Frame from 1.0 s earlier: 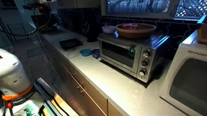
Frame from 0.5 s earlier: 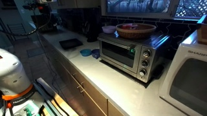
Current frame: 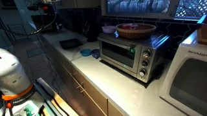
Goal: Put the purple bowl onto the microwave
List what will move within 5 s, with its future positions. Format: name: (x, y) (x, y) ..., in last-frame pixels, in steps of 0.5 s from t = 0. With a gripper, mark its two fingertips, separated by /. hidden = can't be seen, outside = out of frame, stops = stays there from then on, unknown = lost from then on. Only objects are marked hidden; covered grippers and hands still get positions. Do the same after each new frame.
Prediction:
gripper: (62, 29)/(56, 29) (76, 36)/(69, 34) (82, 44)/(78, 41) (84, 47)/(80, 43) (85, 48)/(82, 44) (86, 53)/(85, 47) (89, 55)/(90, 49) (90, 56)/(91, 52) (93, 56)/(94, 53) (94, 55)/(95, 53) (95, 55)/(95, 54)

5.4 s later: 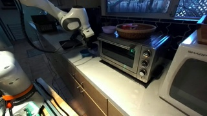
dark purple bowl: (93, 48) (85, 30) (85, 21) (86, 20) (94, 21) (102, 21) (108, 22) (108, 24) (108, 25) (108, 27) (108, 28)
gripper: (91, 50)/(91, 50) (83, 37)/(83, 37) (83, 20)/(83, 20) (83, 20)/(83, 20) (95, 15)/(95, 15) (104, 19)/(104, 19) (105, 21)/(105, 21) (106, 22)/(106, 22) (105, 24)/(105, 24) (105, 26)/(105, 25) (104, 24)/(107, 22)

